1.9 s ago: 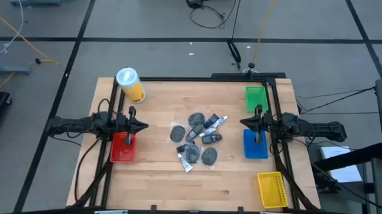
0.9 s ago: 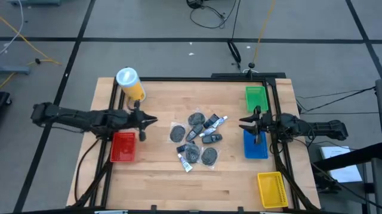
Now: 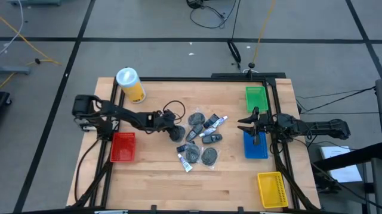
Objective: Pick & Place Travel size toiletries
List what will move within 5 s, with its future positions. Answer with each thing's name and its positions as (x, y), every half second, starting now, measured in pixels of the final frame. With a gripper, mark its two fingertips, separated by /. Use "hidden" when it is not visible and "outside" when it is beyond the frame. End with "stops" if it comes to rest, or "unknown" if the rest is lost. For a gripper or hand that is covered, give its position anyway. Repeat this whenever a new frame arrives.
robot's left gripper: (174, 122)/(178, 127) (177, 126)/(177, 126) (171, 130)/(171, 130) (174, 122)/(177, 128) (175, 120)/(179, 125) (176, 123)/(176, 123) (181, 118)/(181, 118) (183, 112)/(184, 112) (186, 115)/(187, 116) stops
robot's right gripper: (237, 127)/(237, 123) (237, 127)/(237, 123) (237, 128)/(237, 123) (237, 127)/(237, 122) (237, 127)/(237, 122) (237, 127)/(237, 122) (237, 127)/(237, 122) (235, 125)/(235, 121) (225, 125)/(227, 120) (219, 126)/(220, 116) (220, 121)/(220, 117)

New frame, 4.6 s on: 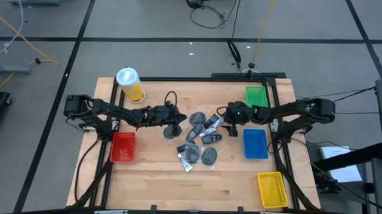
small white toothpaste tube: (220, 122) (222, 117) (234, 122) (249, 137) (254, 146) stops
robot's left gripper: (187, 116)/(187, 117) (187, 118)/(188, 119) (187, 120)/(188, 121) (188, 125)/(188, 126) stops
robot's right gripper: (219, 125)/(219, 116) (221, 118)/(221, 116) (232, 121)/(232, 120) (251, 143)/(252, 143) (255, 146)/(257, 145) (251, 142)/(256, 139) (223, 148)/(223, 143) (211, 142)/(211, 132) (210, 144)/(209, 136) (222, 122)/(225, 116) (249, 97)/(256, 96)

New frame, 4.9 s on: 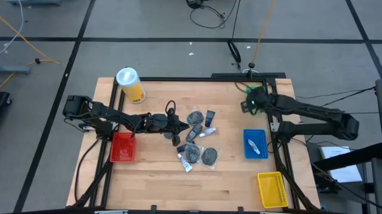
bagged round grey sponge: (171, 131) (171, 131) (171, 131) (171, 131) (171, 131) (171, 131) (172, 131) (172, 131) (172, 131) (172, 130) (158, 134)
robot's left gripper: (190, 126)/(190, 127) (190, 126)/(190, 127) (190, 128)/(190, 129) (190, 128)/(190, 129) (190, 127)/(191, 129) (193, 125)/(193, 126) (183, 125)/(184, 132) (168, 120)/(173, 128) (172, 120)/(176, 126) (174, 124)/(174, 124) (170, 127)/(170, 127)
robot's right gripper: (249, 98)/(256, 96) (246, 95)/(253, 95) (245, 97)/(253, 96) (245, 92)/(253, 90) (222, 114)/(225, 108) (216, 141)/(215, 134) (201, 149)/(200, 142) (204, 151)/(204, 140) stops

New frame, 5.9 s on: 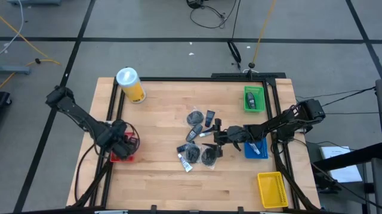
small white toothpaste tube: (208, 132) (208, 132) (208, 132) (208, 132) (207, 131) (212, 132) (228, 138) (253, 143) (252, 144) hidden (249, 147)
robot's left gripper: (123, 139)/(123, 139) (119, 140)/(124, 141) (146, 132)/(152, 139) (166, 124)/(171, 131) (176, 126)/(180, 134) (176, 127)/(180, 134) (177, 126)/(181, 134) (177, 127)/(181, 135) (177, 127)/(181, 135) (178, 127)/(182, 135) (181, 138)/(182, 147)
robot's right gripper: (202, 142)/(201, 132) (201, 142)/(201, 132) (208, 142)/(208, 132) (207, 139)/(207, 130) (208, 133)/(208, 128) (209, 133)/(209, 132) (231, 143)/(231, 143) (256, 142)/(256, 142) (254, 142)/(255, 142) (236, 143)/(239, 139) (214, 151)/(215, 143)

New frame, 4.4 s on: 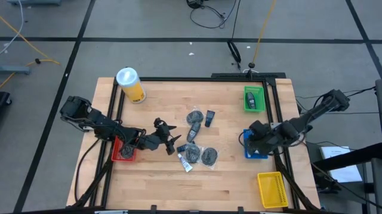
small black tube: (185, 147) (185, 147) (186, 147) (187, 146) (189, 145) (190, 144) (190, 144) (193, 145) (200, 150) hidden hidden
robot's left gripper: (178, 127)/(182, 135) (180, 133)/(182, 141) (180, 144)/(181, 153) (182, 146)/(182, 151) (181, 141)/(182, 145) (187, 143)/(187, 148) (189, 143)/(189, 148) (188, 142)/(188, 149) (183, 136)/(184, 147) (184, 132)/(185, 142) (185, 134)/(185, 144)
robot's right gripper: (242, 141)/(246, 137) (217, 150)/(218, 143) (212, 156)/(213, 144) (212, 155)/(213, 144) (203, 150)/(204, 139) (193, 149)/(193, 134) (190, 152)/(189, 141) (194, 147)/(194, 142) (225, 157)/(225, 154) (265, 181)/(266, 179) (270, 192)/(271, 190)

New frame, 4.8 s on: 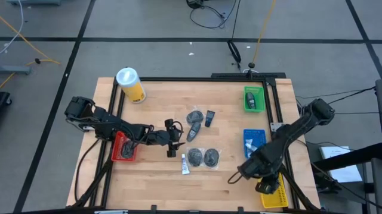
robot's left gripper: (185, 133)/(185, 142) (185, 136)/(185, 146) (185, 138)/(185, 148) (185, 138)/(186, 148) (185, 135)/(186, 146) (183, 134)/(184, 144) (182, 133)/(183, 143) (182, 131)/(183, 141) (179, 119)/(182, 127) (187, 111)/(191, 118) (188, 110)/(193, 115)
robot's right gripper: (274, 190)/(275, 187) (268, 191)/(269, 187) (259, 190)/(263, 184) (230, 174)/(230, 170) (215, 165)/(214, 157) (236, 190)/(236, 185) (247, 185)/(247, 182) (231, 164)/(232, 162) (208, 145)/(208, 139) (209, 150)/(207, 139) (211, 157)/(209, 146)

